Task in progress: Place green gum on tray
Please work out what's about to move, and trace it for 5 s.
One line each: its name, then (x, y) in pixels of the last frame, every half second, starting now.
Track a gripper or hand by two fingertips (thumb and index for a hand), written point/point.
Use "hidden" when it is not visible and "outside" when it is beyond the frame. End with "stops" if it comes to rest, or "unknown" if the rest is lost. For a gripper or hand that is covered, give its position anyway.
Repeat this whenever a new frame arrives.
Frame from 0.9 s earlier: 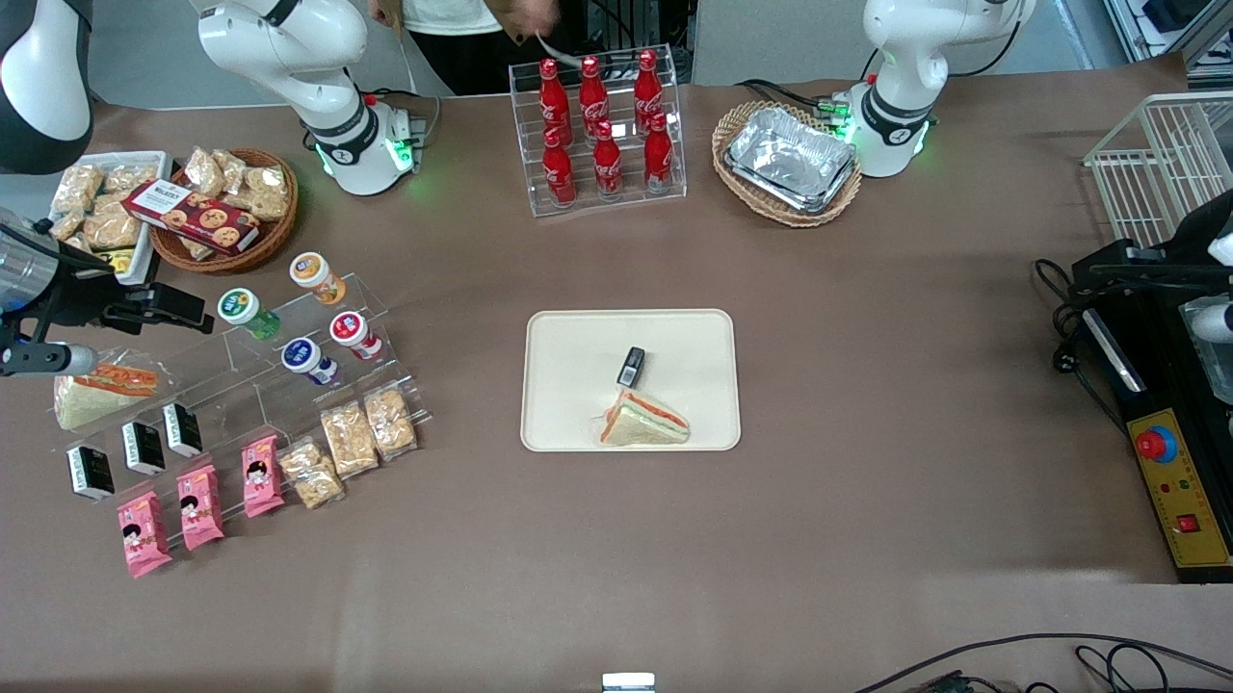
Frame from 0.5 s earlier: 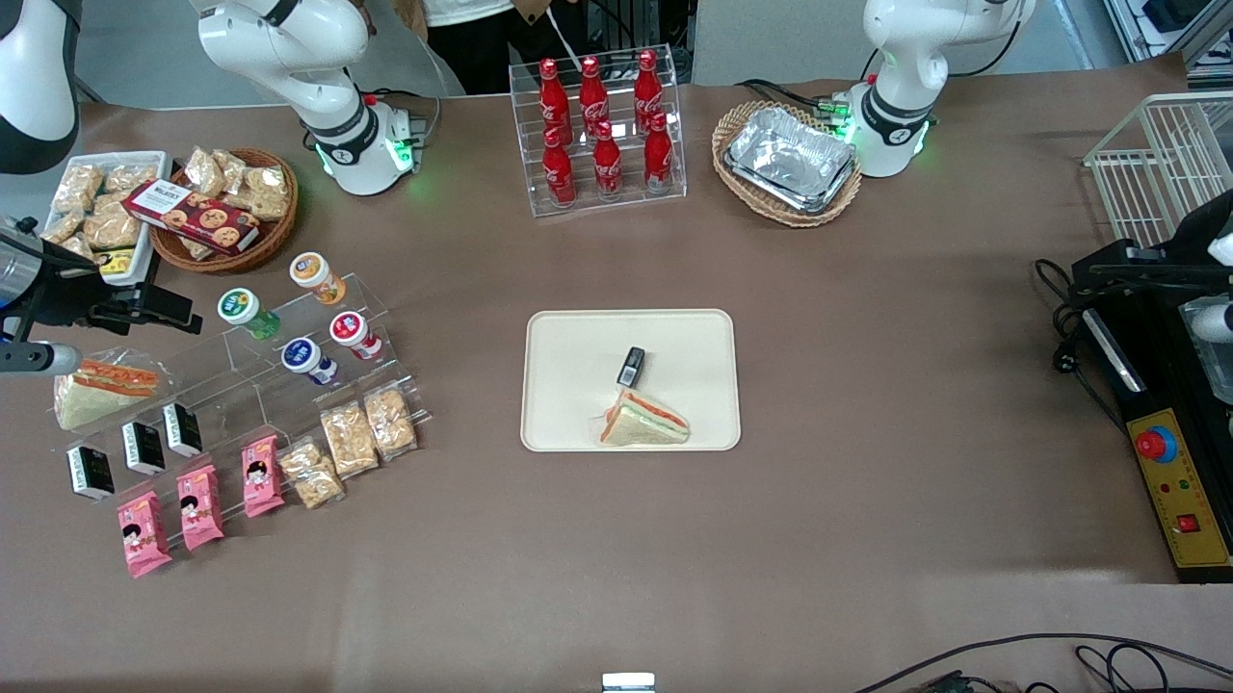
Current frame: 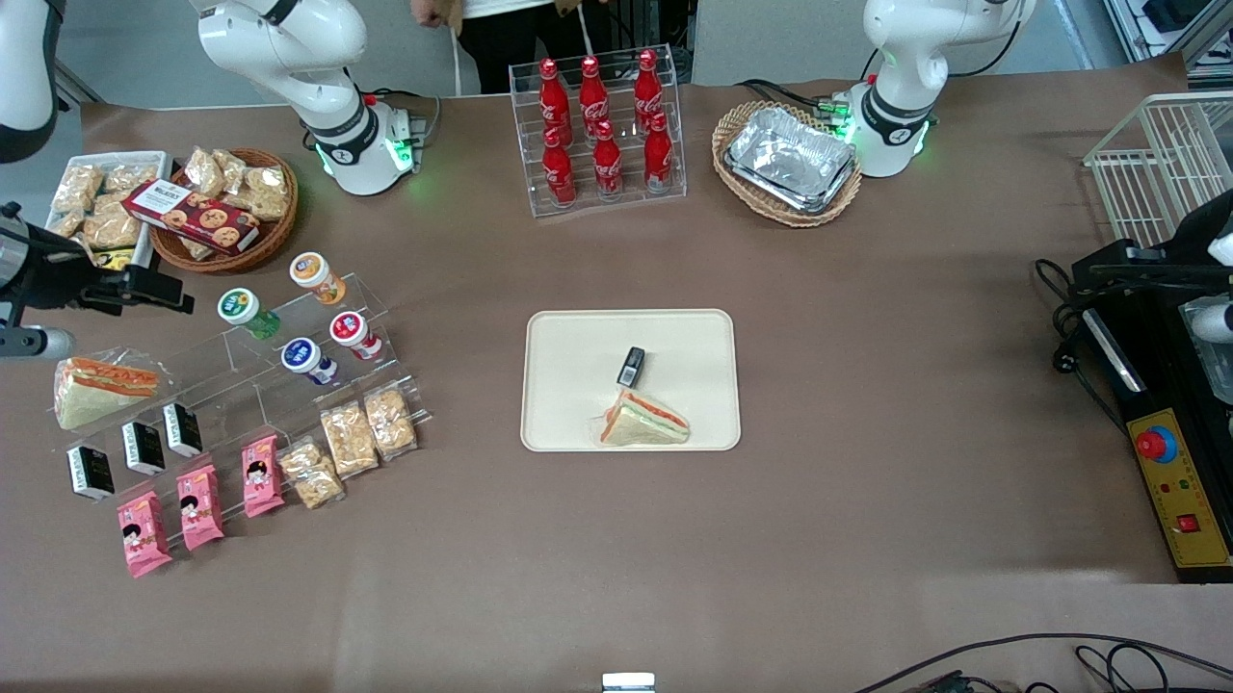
green gum bottle: (247, 312) (247, 312) (247, 312) (247, 312) (247, 312) (247, 312) (247, 312) (247, 312) (233, 313) (199, 317) (166, 321)
gripper: (126, 308)/(190, 306) (132, 288)/(195, 285) (156, 277)/(217, 275) (181, 279)/(240, 277) (194, 290)/(250, 282) (196, 295)/(251, 286) (211, 305)/(264, 297) (226, 308)/(260, 303) (226, 308)/(259, 303) (199, 316)/(233, 310) (138, 311)/(177, 304)

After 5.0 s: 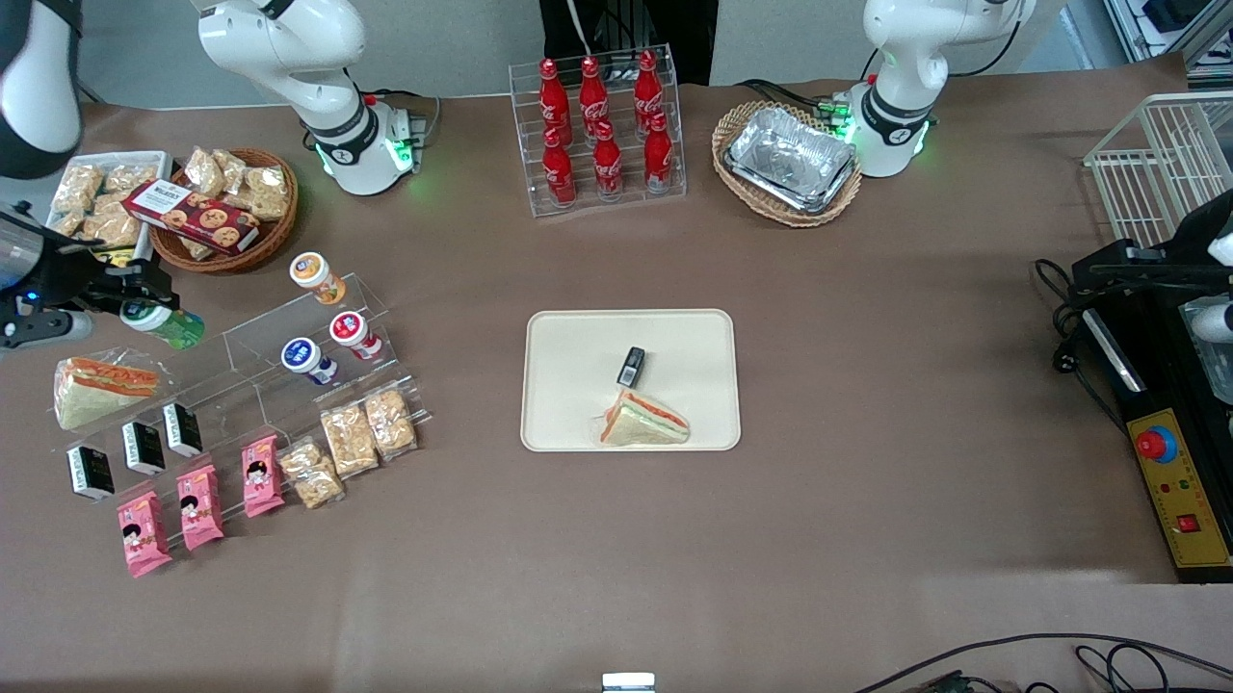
green gum bottle: (164, 321) (225, 298) (375, 278) (475, 315) (543, 335) (564, 345) stops
human hand on the left: outside outside (472, 29)/(468, 42) (516, 25)/(512, 39) outside outside outside outside (455, 17)/(449, 31) (400, 24)/(396, 39) (404, 25)/(405, 42)
human hand on the right: outside outside outside (639, 27)/(646, 38) (605, 35)/(615, 46) (561, 33)/(574, 47) (577, 46)/(587, 56) (618, 44)/(628, 54) (659, 43)/(669, 52) (574, 11)/(583, 19) (557, 6)/(565, 14)
gripper: (136, 310)/(176, 303) (195, 282)/(235, 277) (354, 254)/(395, 256) (463, 296)/(499, 300) (526, 316)/(558, 320) (547, 333)/(577, 337) (541, 332)/(582, 337) (524, 339)/(573, 346) (412, 343)/(466, 349) (285, 314)/(344, 319) (155, 321)/(216, 322)

